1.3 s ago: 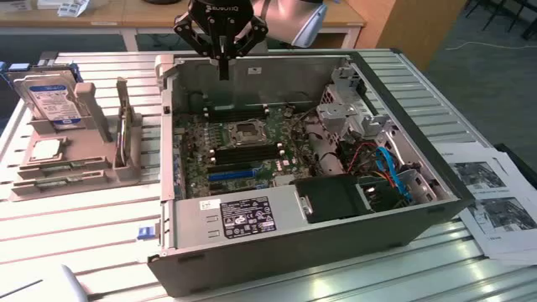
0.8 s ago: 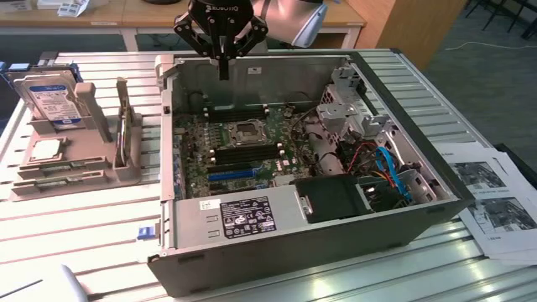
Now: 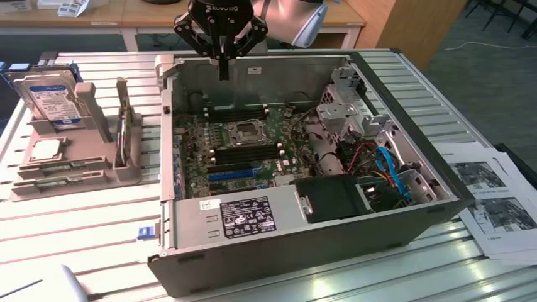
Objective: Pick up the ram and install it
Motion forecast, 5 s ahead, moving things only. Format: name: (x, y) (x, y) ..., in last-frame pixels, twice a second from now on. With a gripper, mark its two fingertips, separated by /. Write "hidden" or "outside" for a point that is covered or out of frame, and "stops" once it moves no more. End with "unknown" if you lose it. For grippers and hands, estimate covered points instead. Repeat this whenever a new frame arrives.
black two-finger gripper: (222, 79)/(227, 79) (217, 79)/(222, 79) (213, 79)/(218, 79) (209, 80)/(214, 80) (201, 80)/(206, 80) (193, 81)/(198, 81) (185, 81)/(190, 81) (176, 82)/(181, 82) (167, 83)/(172, 83) (158, 84)/(163, 84) (149, 85)/(154, 85)

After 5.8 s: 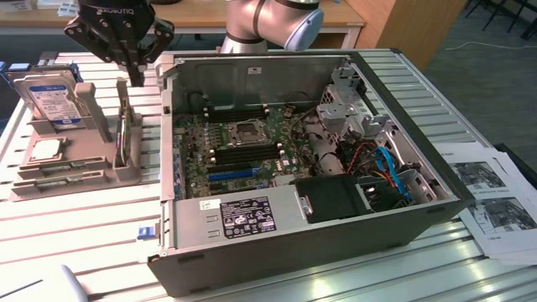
black two-finger gripper: (135, 86)/(141, 86) (127, 87)/(133, 87) (118, 88)/(124, 88) (109, 88)/(115, 88) (100, 89)/(106, 89) (91, 90)/(97, 90) (83, 90)/(89, 90) (74, 91)/(80, 91) (66, 91)/(71, 91) (57, 91)/(63, 91) (48, 91)/(54, 91)

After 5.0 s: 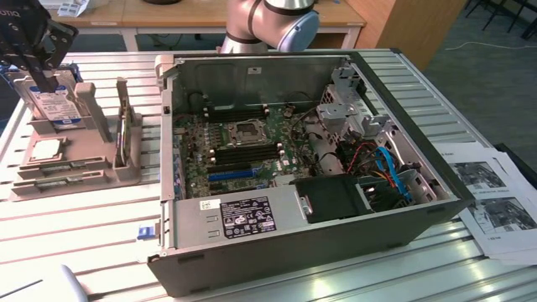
black two-finger gripper: (48, 91)/(54, 91) (44, 92)/(50, 92) (40, 92)/(46, 92) (36, 93)/(42, 92) (31, 93)/(37, 92) (24, 94)/(30, 93) (20, 94)/(26, 93) stops

